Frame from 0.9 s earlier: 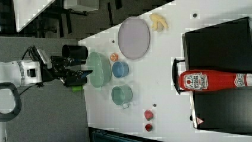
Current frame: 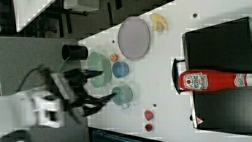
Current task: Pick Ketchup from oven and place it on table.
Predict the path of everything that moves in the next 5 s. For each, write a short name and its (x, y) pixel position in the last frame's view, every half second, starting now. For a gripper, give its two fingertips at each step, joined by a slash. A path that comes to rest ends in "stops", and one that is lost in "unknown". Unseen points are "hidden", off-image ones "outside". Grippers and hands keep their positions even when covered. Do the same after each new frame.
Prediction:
red ketchup bottle: (216, 80) (216, 80) (205, 77) (180, 68) (154, 59) (128, 58) (119, 67) (138, 72) (156, 76) (159, 76) (159, 76)
black robot gripper: (102, 73)/(117, 93) (159, 72)/(168, 99) (184, 69)/(189, 98) (163, 61)/(167, 87) (141, 53)/(144, 76) (120, 55)/(123, 71) (113, 67)/(120, 77) (130, 69)/(138, 80) (148, 71)/(155, 83) (131, 71)/(139, 85) (108, 71)/(116, 87)

